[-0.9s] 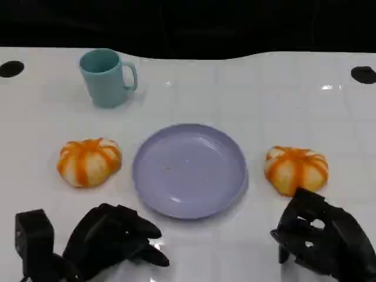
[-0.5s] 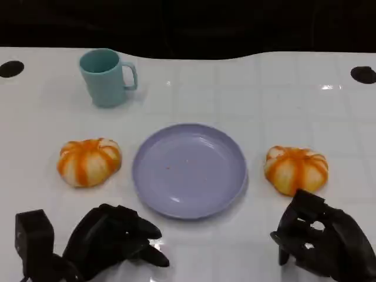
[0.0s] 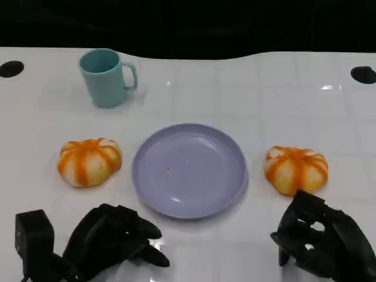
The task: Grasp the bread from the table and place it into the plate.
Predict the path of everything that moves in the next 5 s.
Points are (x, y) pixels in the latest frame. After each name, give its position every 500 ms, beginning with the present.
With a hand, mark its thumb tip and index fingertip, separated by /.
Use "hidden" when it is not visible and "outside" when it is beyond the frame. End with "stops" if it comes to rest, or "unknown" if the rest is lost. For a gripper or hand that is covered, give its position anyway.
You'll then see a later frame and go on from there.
orange-striped bread roll: (296, 170) (296, 170) (296, 170) (296, 170) (296, 170) (296, 170) (296, 170) (298, 169) (302, 166) (297, 152) (263, 145)
right robot hand: (271, 235)/(281, 265) (272, 234)/(278, 252) (276, 219)/(265, 190) (284, 204)/(272, 147) (287, 199)/(273, 138) (288, 197)/(272, 137) (290, 194)/(272, 137) (283, 194)/(268, 144) (279, 179)/(272, 159) (274, 170)/(270, 159) (245, 166)/(242, 158)

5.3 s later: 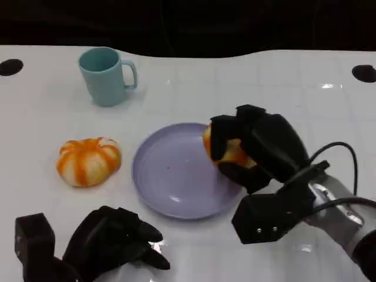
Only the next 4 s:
orange-striped bread roll: (233, 145) (193, 164) (190, 168) (166, 170) stops
right robot hand: (219, 166)/(216, 159) (183, 183)/(178, 177) (176, 193)/(160, 170) (180, 184)/(153, 137) (214, 196)/(190, 149) (251, 213)/(243, 186) (272, 229)/(280, 229) (278, 243)/(293, 264) (274, 250)/(290, 277)

